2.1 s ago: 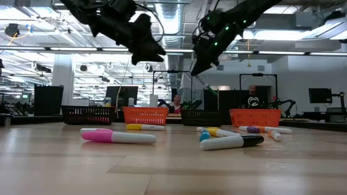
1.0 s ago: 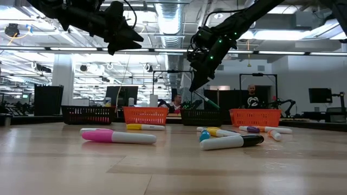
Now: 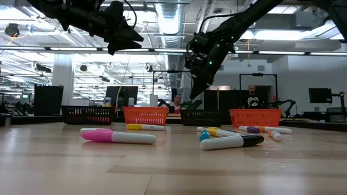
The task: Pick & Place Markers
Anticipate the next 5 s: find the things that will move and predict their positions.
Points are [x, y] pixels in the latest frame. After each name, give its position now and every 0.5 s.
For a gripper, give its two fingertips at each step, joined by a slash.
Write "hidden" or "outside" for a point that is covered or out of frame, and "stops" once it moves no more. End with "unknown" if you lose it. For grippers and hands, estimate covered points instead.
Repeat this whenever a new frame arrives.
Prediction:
robot's right gripper: [190, 98]/[191, 98] [186, 80]/[187, 81] [188, 21]/[187, 22] [198, 3]/[197, 6] [231, 29]/[230, 32] [228, 37]/[227, 40] [209, 75]/[208, 77] [198, 105]/[202, 110] [197, 114]/[204, 117] [197, 115]/[205, 118] [200, 129]/[208, 131]

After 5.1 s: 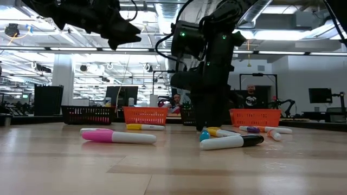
dark indigo-capped marker: [217, 131] [226, 131] [229, 130] [228, 123] [227, 104] hidden hidden hidden hidden [206, 92] [208, 100]
robot's right gripper: [201, 134]/[209, 135] [207, 137]/[210, 137] [208, 137]/[210, 137] [202, 123]/[202, 123] [198, 99]/[198, 99] [188, 48]/[188, 48] outside [189, 57]/[189, 57] [187, 85]/[187, 85] [188, 87]/[188, 87] [190, 97]/[190, 97]

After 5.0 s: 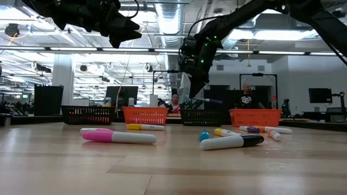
dark indigo-capped marker: [208, 100] [208, 104] [208, 107] [208, 108] hidden hidden hidden hidden hidden hidden hidden
robot's right gripper: [190, 97]/[190, 97] [190, 103]/[190, 103] [192, 106]/[192, 106] [191, 106]/[191, 107] [189, 98]/[190, 98] [190, 58]/[190, 59] [218, 36]/[216, 39] [282, 26]/[276, 31] outside outside outside

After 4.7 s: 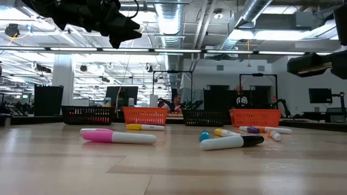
red-capped marker: hidden hidden hidden hidden [345, 146] [340, 134] hidden hidden hidden hidden [187, 63]
robot's left gripper: [141, 35]/[139, 28] [141, 35]/[139, 28] [141, 35]/[139, 27] [141, 35]/[139, 27] [141, 35]/[139, 27] [141, 35]/[139, 27] [129, 65]/[125, 57] [131, 60]/[127, 52] [131, 59]/[127, 51] stops
robot's right gripper: outside outside outside outside outside [346, 140]/[344, 140] outside [291, 30]/[289, 32] outside outside [185, 64]/[185, 64]

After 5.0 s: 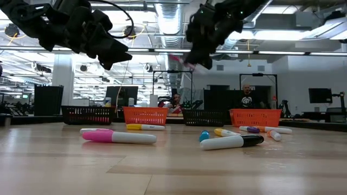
red-capped marker: [187, 63] [204, 81] [203, 97] [202, 109] hidden hidden hidden hidden hidden hidden hidden
robot's left gripper: [132, 57]/[128, 50] [134, 51]/[130, 44] [135, 47]/[131, 39] [135, 47]/[131, 39] [135, 46]/[132, 38] [135, 46]/[132, 38] [135, 46]/[132, 38] [135, 46]/[132, 38] [136, 45]/[132, 37] stops
robot's right gripper: [185, 64]/[185, 64] [203, 81]/[203, 81] [204, 105]/[205, 105] [203, 112]/[203, 112] [203, 114]/[203, 113] [201, 89]/[201, 90] [222, 54]/[220, 58] [253, 54]/[252, 59] [265, 83]/[266, 87] [267, 101]/[267, 103] [268, 126]/[267, 125]

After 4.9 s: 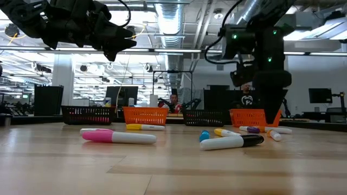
orange-capped marker: [272, 130] [272, 130] [272, 130] [273, 129] [266, 98] [259, 67] [252, 30] [247, 15] [245, 54] [249, 82] [254, 100]
purple-capped marker: [249, 129] [249, 129] [249, 129] [243, 129] [242, 129] stops
robot's right gripper: [269, 124]/[268, 123] [263, 130]/[264, 130] [265, 134]/[266, 133] [266, 133]/[266, 133] [267, 129]/[267, 129] [256, 90]/[256, 90] [247, 28]/[247, 30] [245, 6]/[244, 8] [237, 60]/[237, 61] [245, 93]/[245, 92] [252, 103]/[252, 102]

